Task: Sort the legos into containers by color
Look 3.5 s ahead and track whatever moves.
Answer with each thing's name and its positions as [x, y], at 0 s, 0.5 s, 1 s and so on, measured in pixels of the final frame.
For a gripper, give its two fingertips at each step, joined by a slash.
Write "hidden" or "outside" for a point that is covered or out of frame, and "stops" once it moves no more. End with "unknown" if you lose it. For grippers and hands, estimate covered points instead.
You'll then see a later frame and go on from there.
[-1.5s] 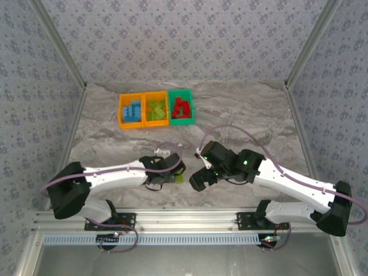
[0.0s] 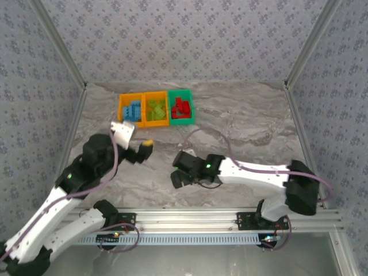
robot's left gripper: [131, 130]/[151, 140] [144, 175]/[150, 198] [147, 177]/[150, 201] [140, 153]/[155, 170] [125, 141]/[146, 148] [106, 143]/[128, 141] [102, 144]/[122, 141] [100, 135]/[120, 132]
robot's right gripper: [177, 179]/[196, 173] [173, 177]/[187, 173] [178, 176]/[183, 175] [166, 129]/[171, 128] [150, 105]/[158, 103] [174, 115]/[186, 111] [253, 144]/[274, 146] [250, 136]/[270, 139]

